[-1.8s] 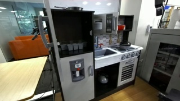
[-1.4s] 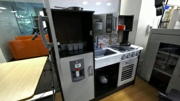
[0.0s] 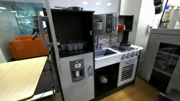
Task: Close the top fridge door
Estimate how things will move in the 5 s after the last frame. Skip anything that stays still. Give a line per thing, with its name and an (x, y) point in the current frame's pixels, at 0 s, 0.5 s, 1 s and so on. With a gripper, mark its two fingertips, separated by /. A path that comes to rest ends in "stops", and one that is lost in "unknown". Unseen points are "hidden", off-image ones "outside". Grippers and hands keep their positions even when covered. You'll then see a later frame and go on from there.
gripper: (160, 12)/(158, 14) outside outside (115, 1)/outside outside (89, 0)/outside (90, 2)/outside (70, 2)/outside outside outside (34, 19)/(19, 16)

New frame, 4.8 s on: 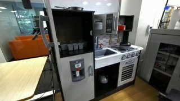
gray fridge door with notes chalkboard: (53, 35) (53, 35) (61, 35) (71, 34) (73, 33) stops
gripper: (29, 9)/outside (42, 24)/(33, 24) (50, 19)/(45, 19) (61, 15)/(57, 14) (77, 27)/(76, 28) (84, 26)/(83, 28) (90, 25)/(84, 28) (88, 25)/(79, 26) (88, 25)/(77, 26) (90, 25)/(80, 25) (106, 22)/(98, 22)

